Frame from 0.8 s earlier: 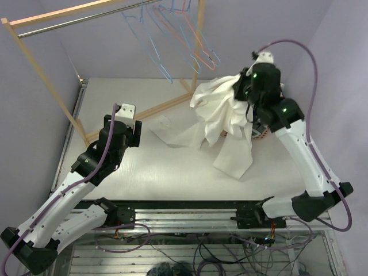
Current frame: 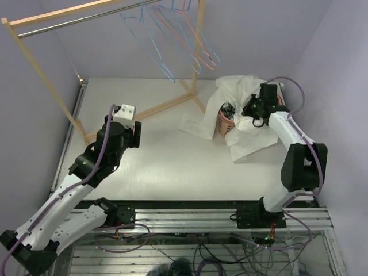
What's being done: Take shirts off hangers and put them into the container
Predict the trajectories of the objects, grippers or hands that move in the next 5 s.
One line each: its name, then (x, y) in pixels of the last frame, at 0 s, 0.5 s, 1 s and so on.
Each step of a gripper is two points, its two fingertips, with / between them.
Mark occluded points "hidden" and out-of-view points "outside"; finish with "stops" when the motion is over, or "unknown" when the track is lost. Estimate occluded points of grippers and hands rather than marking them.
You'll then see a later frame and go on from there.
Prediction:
blue wire hanger: (148, 44) (147, 44) (149, 43) (147, 40) (138, 38) (140, 38) (145, 38) (137, 39) (134, 43) (131, 47) (138, 45)
robot's left gripper: (120, 126)/(137, 130) (135, 130)/(141, 132) (169, 129)/(171, 130) (190, 100)/(200, 103) (191, 118)/(201, 120) (206, 123)/(207, 123) (211, 99)/(211, 99) (239, 93)/(239, 93) (246, 110)/(246, 110) (237, 114)/(244, 116) (225, 106)/(235, 112)
robot's right gripper: (241, 114)/(242, 114) (240, 113)/(240, 113) (236, 110)/(237, 111) (236, 90)/(244, 92) (248, 83)/(260, 86) (259, 80)/(272, 84) (266, 82)/(279, 87) (281, 82)/(294, 90) (283, 89)/(297, 97) (273, 90)/(287, 97) (262, 102)/(277, 108)

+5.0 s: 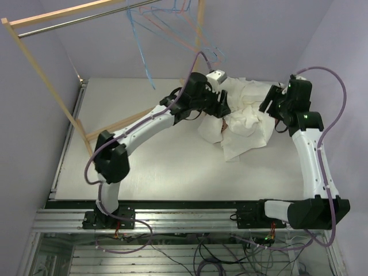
white shirt: (240, 115) (239, 113) (238, 111) (237, 110) (237, 109) (235, 107) (230, 100) (228, 98) stops
robot's left gripper: (222, 107)/(231, 113) (194, 108)/(205, 116) (194, 110)/(204, 117) (190, 114)/(200, 121) (187, 115)/(198, 122) (186, 115)/(197, 122) (187, 115)/(197, 122) (186, 115)/(196, 123) (185, 114)/(196, 121) (186, 116)/(196, 124) (188, 117)/(198, 124)
robot's right gripper: (261, 106)/(275, 112) (242, 148)/(259, 157) (233, 149)/(249, 158) (217, 155)/(235, 159) (221, 154)/(239, 157) (228, 154)/(229, 154) (243, 113)/(243, 113) (247, 87)/(248, 87) (237, 106)/(238, 106) (238, 108)/(238, 108) (238, 101)/(256, 108)

